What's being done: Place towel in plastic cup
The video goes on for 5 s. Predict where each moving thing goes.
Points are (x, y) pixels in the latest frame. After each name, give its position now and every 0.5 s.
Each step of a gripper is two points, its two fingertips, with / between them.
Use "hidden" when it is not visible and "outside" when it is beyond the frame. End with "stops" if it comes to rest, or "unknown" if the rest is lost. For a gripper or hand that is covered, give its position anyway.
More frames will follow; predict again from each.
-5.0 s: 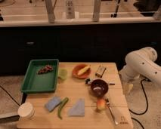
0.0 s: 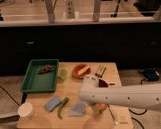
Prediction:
robot's right gripper: (96, 113)/(87, 95) (93, 114)/(84, 98) (92, 116)/(83, 100) (91, 116)/(81, 101) stops

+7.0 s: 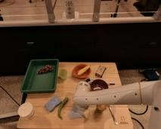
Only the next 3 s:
grey-blue folded towel: (77, 111) (76, 112) (76, 110) (76, 108) (76, 105) (76, 103) (76, 101)
robot's right gripper: (87, 117)/(76, 103) (82, 115)/(76, 108) (80, 112)/(79, 111) (81, 110)/(80, 109) (81, 108)/(80, 108) (82, 103)/(81, 102) (83, 99)/(82, 98)

